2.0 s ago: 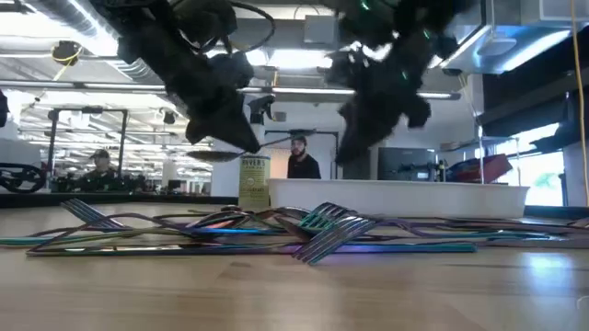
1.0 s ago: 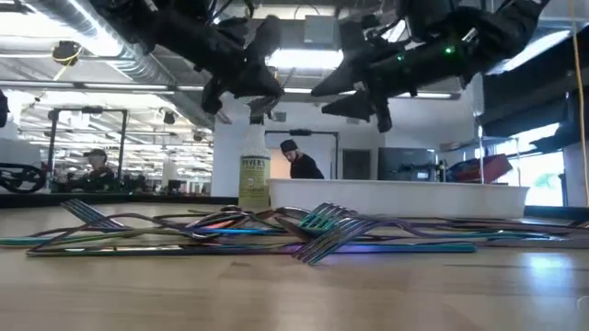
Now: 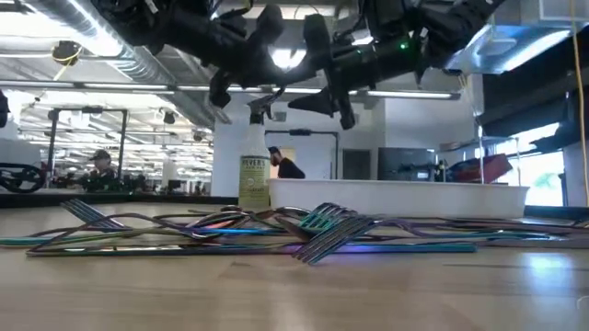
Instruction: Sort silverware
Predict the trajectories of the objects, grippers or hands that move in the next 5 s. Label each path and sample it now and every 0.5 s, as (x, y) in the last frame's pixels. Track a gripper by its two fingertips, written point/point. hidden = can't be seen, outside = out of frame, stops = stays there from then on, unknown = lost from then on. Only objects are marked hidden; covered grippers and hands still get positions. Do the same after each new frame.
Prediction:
iridescent spoon: (276, 85) (276, 83) (278, 81) (280, 79) (289, 76) (300, 83) (325, 107) (346, 133) (337, 165) (331, 184) hidden
left gripper: (281, 85)/(284, 79) (283, 82)/(286, 76) (285, 78)/(287, 73) (286, 74)/(288, 69) (286, 77)/(292, 67) (285, 81)/(294, 67) (280, 95)/(288, 83) (275, 113)/(278, 105) (273, 115)/(276, 109) (271, 117)/(274, 111) (270, 119)/(273, 113)
right gripper: (278, 84)/(287, 105) (276, 94)/(286, 104) (276, 97)/(284, 103) (278, 95)/(282, 101) (289, 94)/(291, 100) (307, 103)/(310, 110) (343, 123)/(349, 132) (372, 143)/(380, 150) (370, 173)/(377, 177) (371, 192)/(377, 193) (374, 193)/(380, 194)

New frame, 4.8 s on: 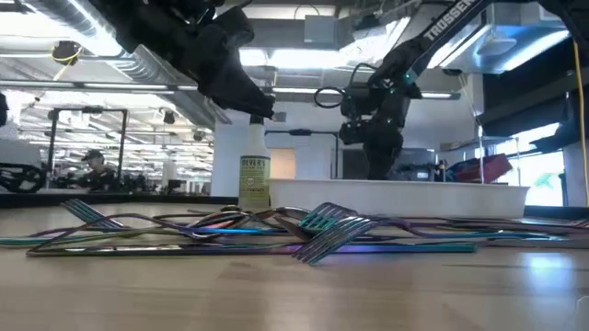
left gripper: (271, 119)/(273, 113) (270, 119)/(273, 113) (269, 119)/(273, 114) (262, 127)/(266, 122) (253, 137)/(257, 132) (254, 136)/(257, 132) (254, 136)/(258, 131) (255, 142)/(259, 137) (255, 154)/(260, 149) (239, 175)/(250, 170) (217, 201)/(233, 196)
right gripper: (373, 194)/(379, 195) (375, 192)/(382, 193) (373, 191)/(381, 192) (359, 167)/(367, 169) (345, 125)/(351, 128) (341, 79)/(347, 84) (341, 36)/(348, 42) (372, 63)/(377, 67) (392, 109)/(396, 112) (375, 121)/(379, 124) (368, 114)/(372, 118)

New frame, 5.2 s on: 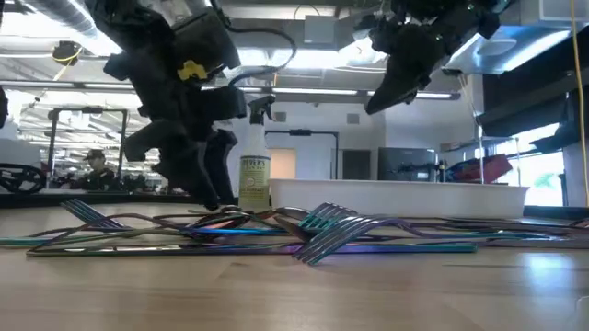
left gripper: (213, 210)/(231, 205) (215, 211)/(231, 206) (219, 214)/(230, 210) (222, 216)/(232, 211) (223, 216)/(231, 212) (224, 215)/(230, 212) (227, 215)/(234, 212) (226, 215)/(233, 212) (238, 213)/(244, 210) (244, 213)/(249, 210) (239, 214)/(244, 211)

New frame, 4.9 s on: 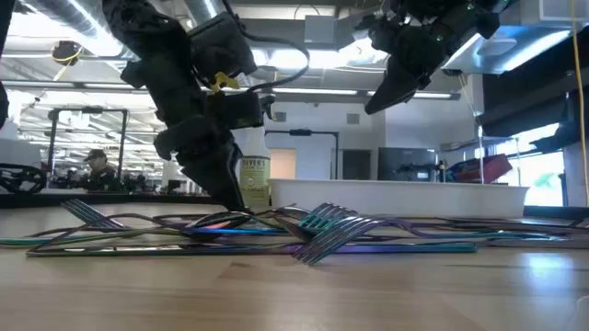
small iridescent spoon: (250, 213) (250, 213) (250, 213) (250, 213) (258, 210) (270, 196) (261, 204) (252, 214) stops
left gripper: (240, 214)/(246, 211) (232, 215)/(238, 211) (229, 215)/(236, 211) (230, 215)/(236, 212) (239, 211)/(244, 207) (258, 194)/(262, 190) (258, 189)/(263, 186) (245, 194)/(253, 191) (234, 204)/(244, 199) (230, 212)/(241, 208) (232, 217)/(242, 214)
right gripper: (364, 110)/(368, 115) (364, 110)/(368, 115) (364, 110)/(368, 115) (364, 110)/(368, 115) (364, 110)/(368, 115) (368, 105)/(372, 109) (366, 107)/(370, 111) (357, 123)/(360, 127) (353, 131)/(357, 136) stops

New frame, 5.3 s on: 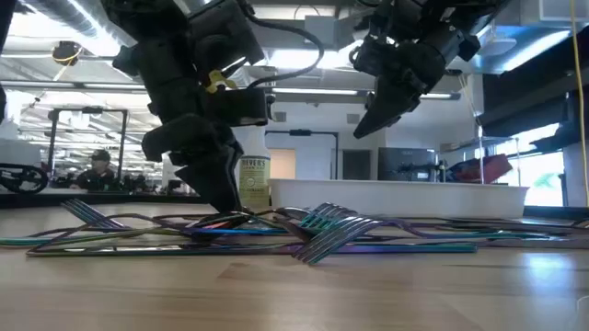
small iridescent fork: (258, 216) (260, 212) (281, 165) (315, 139) (339, 166) hidden hidden hidden hidden hidden hidden
left gripper: (235, 217)/(241, 214) (237, 212)/(244, 210) (274, 169)/(279, 166) (312, 143)/(318, 139) (335, 172)/(341, 169) (329, 192)/(339, 188) (326, 154)/(334, 154) (294, 174)/(309, 174) (263, 194)/(284, 195) (231, 214)/(260, 216) (232, 215)/(250, 216)
right gripper: (353, 134)/(357, 139) (357, 137)/(361, 141) (373, 96)/(376, 99) (399, 85)/(402, 89) (402, 88)/(406, 92) (405, 91)/(409, 95) (405, 91)/(409, 95) (405, 91)/(409, 95) (405, 91)/(409, 95) (405, 91)/(409, 96) (402, 85)/(406, 90)

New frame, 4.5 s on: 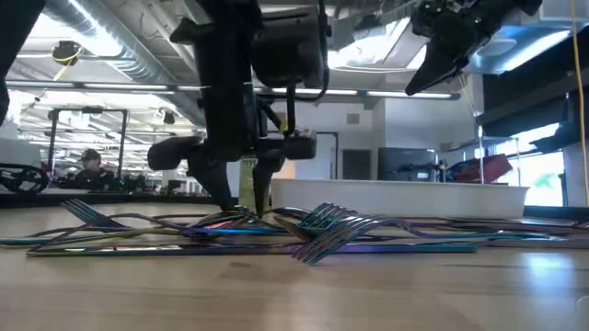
small iridescent spoon: (252, 214) (248, 214) (245, 213) (246, 212) (249, 182) (236, 203) (230, 211) (230, 211) (232, 211) (236, 211) (215, 187)
large iridescent spoon: (261, 218) (261, 218) (261, 218) (261, 218) (261, 218) (261, 218) (261, 218) (261, 218) (261, 218) (261, 218) (247, 200)
left gripper: (231, 214)/(260, 216) (232, 215)/(250, 216) (234, 215)/(240, 215) (236, 215)/(241, 215) (252, 189)/(257, 188) (244, 156)/(249, 155) (225, 166)/(242, 165) (218, 200)/(250, 199) (220, 214)/(243, 214) (229, 216)/(235, 216) (203, 191)/(209, 190)
right gripper: (405, 91)/(409, 96) (402, 85)/(406, 90) (399, 79)/(403, 84) (390, 75)/(394, 80) (390, 75)/(394, 80) (389, 81)/(393, 86) (381, 88)/(385, 94) (377, 91)/(381, 96) stops

